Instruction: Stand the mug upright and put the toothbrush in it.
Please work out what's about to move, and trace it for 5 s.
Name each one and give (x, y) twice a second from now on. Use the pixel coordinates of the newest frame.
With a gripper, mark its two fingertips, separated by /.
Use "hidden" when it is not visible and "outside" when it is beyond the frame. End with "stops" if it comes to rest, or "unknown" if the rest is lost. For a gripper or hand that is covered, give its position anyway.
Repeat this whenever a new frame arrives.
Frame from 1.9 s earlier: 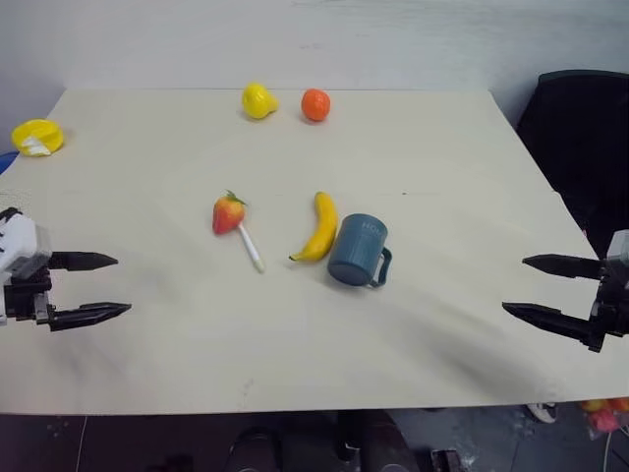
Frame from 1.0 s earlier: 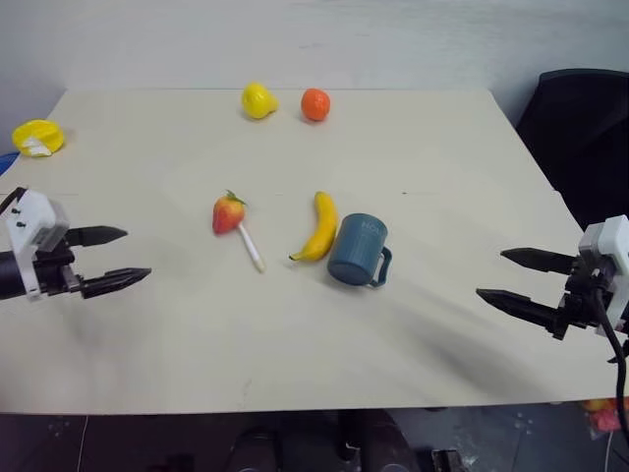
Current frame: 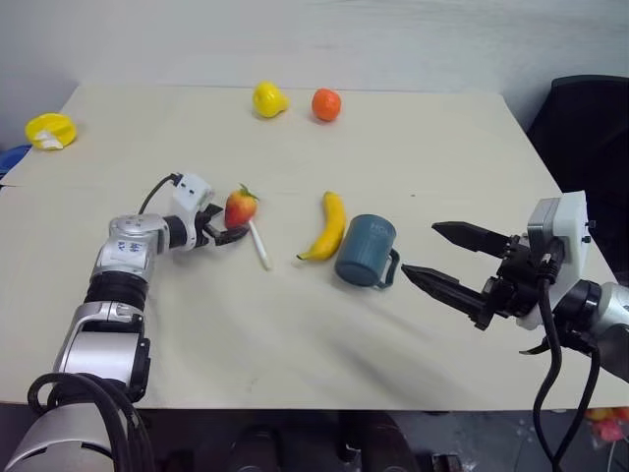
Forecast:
red strawberry: (240, 207) (202, 182) (82, 227) (48, 250) (41, 267) hidden hidden hidden hidden hidden (8, 274)
yellow banana: (329, 230) (324, 230) (329, 230) (328, 230) (313, 229) (299, 230) (294, 230) (288, 230) (293, 226) (296, 221) (333, 152)
blue mug: (367, 251) (362, 250) (365, 251) (365, 251) (350, 249) (335, 248) (334, 250) (333, 253) (339, 256) (345, 261) (353, 264)
white toothbrush: (255, 231) (250, 233) (254, 231) (253, 231) (237, 234) (224, 238) (221, 239) (218, 241) (219, 241) (220, 240) (225, 238)
left gripper: (224, 208)/(249, 229) (193, 191)/(208, 204) (70, 239)/(98, 243) (41, 194)/(43, 205) (235, 237)/(240, 286) (244, 214)/(250, 262) (231, 207)/(241, 253) (217, 200)/(233, 244) (222, 198)/(238, 242) (230, 197)/(245, 241) (252, 197)/(265, 242)
right gripper: (431, 225)/(401, 266) (425, 216)/(394, 253) (380, 227)/(363, 276) (381, 214)/(360, 259) (333, 194)/(308, 216) (306, 197)/(287, 202) (292, 190)/(275, 193) (279, 182)/(262, 184) (280, 195)/(263, 197) (288, 200)/(274, 204) (326, 135)/(315, 140)

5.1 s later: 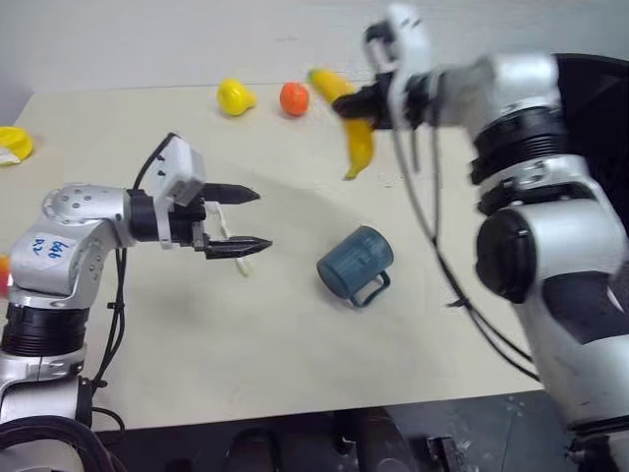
red strawberry: (8, 274) (39, 258) (40, 261) (33, 263) (30, 265) (30, 265) (30, 265) hidden (28, 268) hidden (47, 254)
yellow banana: (350, 120) (526, 246) (530, 300) (563, 307) (570, 309) (570, 309) (570, 309) (570, 309) (565, 306) (571, 313) (578, 327)
blue mug: (356, 265) (368, 265) (365, 265) (362, 265) (362, 265) (362, 265) (364, 252) (286, 207) (300, 232) (305, 232) (314, 233)
white toothbrush: (228, 237) (243, 229) hidden (235, 234) (235, 234) (235, 234) (235, 234) (235, 234) (232, 234) (239, 234) (248, 233)
left gripper: (260, 197)/(272, 243) (318, 218)/(311, 272) (327, 228)/(313, 282) (305, 227)/(295, 278) (296, 227)/(287, 279) (299, 227)/(290, 281) (293, 220)/(289, 272) (228, 213)/(240, 258) (207, 209)/(223, 249) (224, 201)/(239, 222) (252, 203)/(262, 212)
right gripper: (342, 101)/(332, 106) (522, 230)/(512, 230) (493, 278)/(485, 271) (429, 273)/(421, 266) (391, 304)/(384, 298) (379, 292)/(372, 285) (392, 255)/(389, 262) (323, 186)/(316, 189) (333, 217)/(325, 222) (374, 206)/(348, 241) (408, 191)/(380, 252)

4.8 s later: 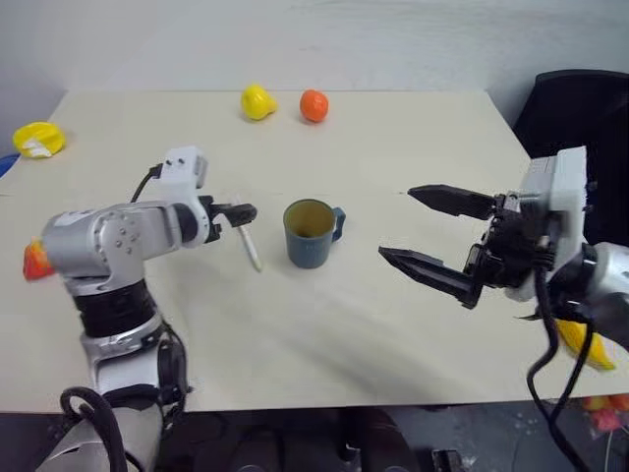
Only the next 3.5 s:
yellow banana: (575, 322) (584, 334) (581, 327) (580, 324) (586, 329) (585, 329) (584, 328) (581, 324)
white toothbrush: (245, 233) (253, 232) (259, 232) (248, 224) (251, 87) (283, 135) (316, 183) (338, 222)
left gripper: (252, 208)/(257, 212) (252, 195)/(269, 210) (262, 213)/(276, 227) (251, 217)/(263, 215) (252, 94)/(258, 99) (265, 119)/(276, 136) (278, 144)/(294, 173) (257, 180)/(267, 224)
right gripper: (408, 192)/(378, 249) (409, 191)/(382, 258) (416, 192)/(386, 252) (436, 203)/(403, 259) (442, 195)/(408, 247) (447, 202)/(414, 250) (452, 209)/(420, 254) (459, 227)/(433, 270)

